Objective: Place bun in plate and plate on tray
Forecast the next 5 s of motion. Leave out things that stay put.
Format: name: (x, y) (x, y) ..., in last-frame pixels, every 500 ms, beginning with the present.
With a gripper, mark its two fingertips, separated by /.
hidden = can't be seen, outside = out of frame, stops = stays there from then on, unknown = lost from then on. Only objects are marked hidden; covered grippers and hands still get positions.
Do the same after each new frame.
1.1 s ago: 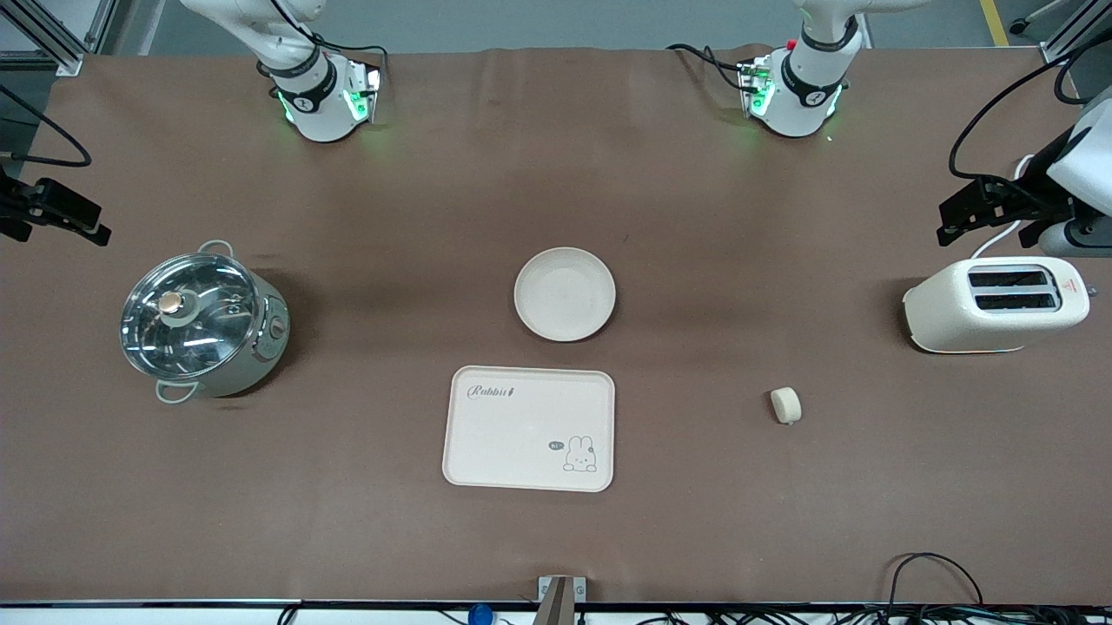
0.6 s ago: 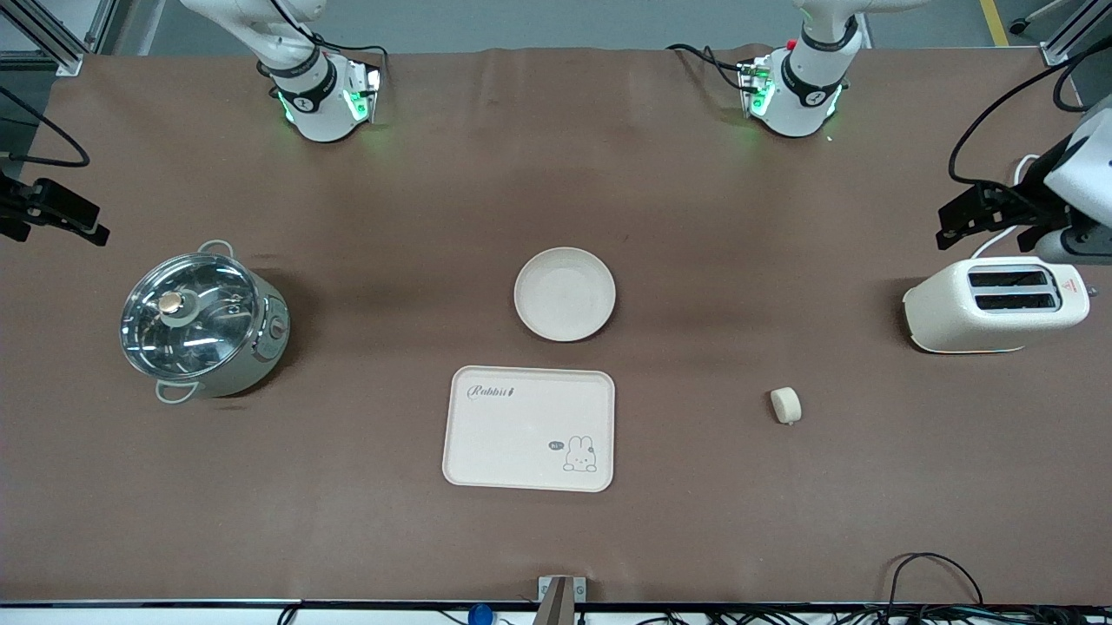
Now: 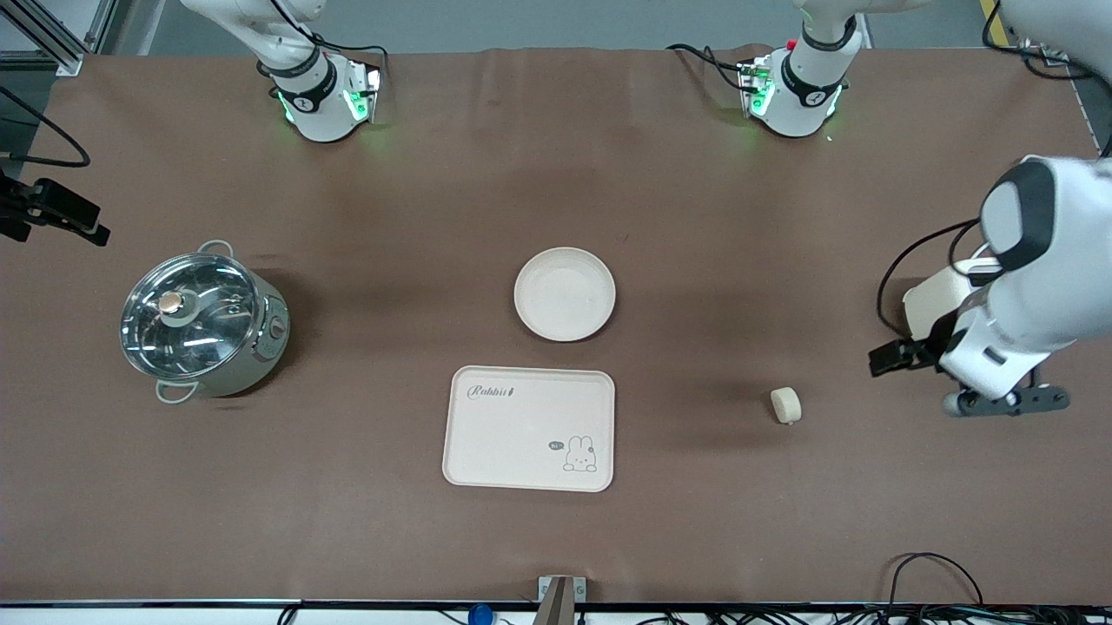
small white bun: (785, 404) (785, 404) (785, 404) (779, 402) (739, 383) (647, 343) (596, 321) hidden hidden (557, 369) (531, 417)
round cream plate: (565, 293) (565, 293) (565, 293) (565, 293) (565, 293) (565, 293) (564, 300) (563, 310) (562, 323) (540, 374) (516, 423)
robot's left gripper: (873, 372)/(932, 368) (808, 413)/(855, 403) (781, 413)/(820, 404) (786, 412)/(802, 409) (744, 393)/(751, 392) (642, 346)/(649, 343) (588, 308)/(597, 304) (565, 305)/(593, 292) (577, 332)/(620, 310) (690, 387)/(738, 361) (802, 378)/(859, 352)
robot's right gripper: (30, 235)/(103, 239) (36, 235)/(108, 239) (176, 264)/(221, 266) (387, 281)/(424, 280) (466, 278)/(501, 279) (504, 297)/(532, 299) (517, 306)/(521, 306) (519, 306)/(522, 306) (520, 311)/(522, 311) (487, 373)/(489, 373) (463, 422)/(466, 422)

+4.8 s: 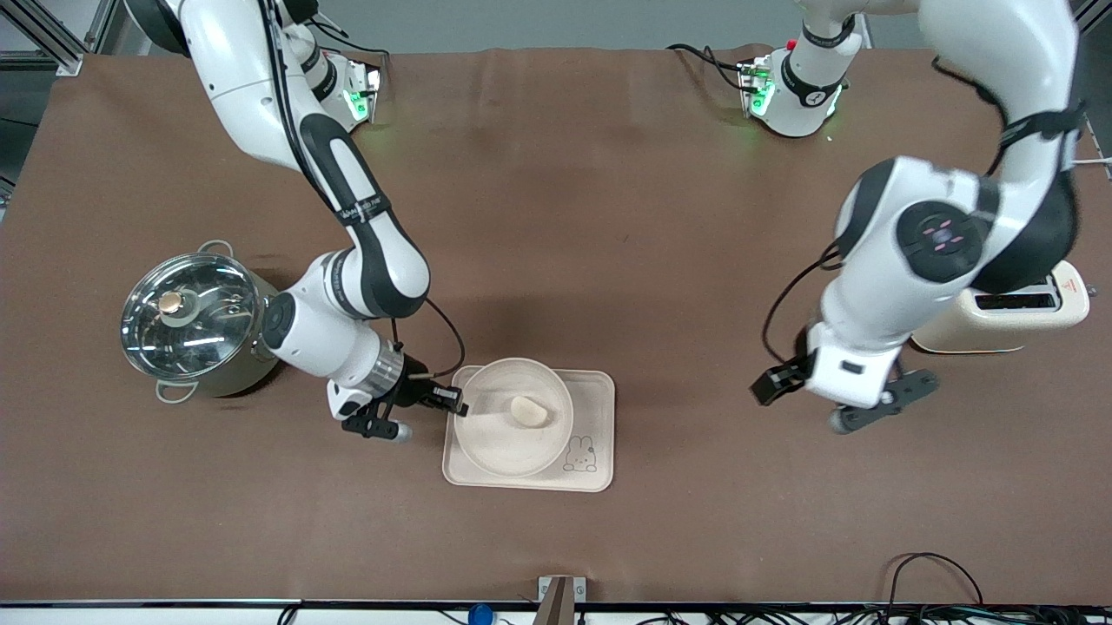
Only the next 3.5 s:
robot's left gripper: (765, 398)/(818, 373) (854, 328)/(922, 306) (911, 262)/(990, 250) (948, 211)/(1025, 208) (941, 172)/(1017, 169) stops
robot's right gripper: (461, 411)/(464, 412) (470, 428)/(472, 428) (471, 428)/(478, 430) (420, 413)/(457, 421) (190, 341)/(247, 346) outside/(53, 261) outside/(41, 247) outside/(59, 246)

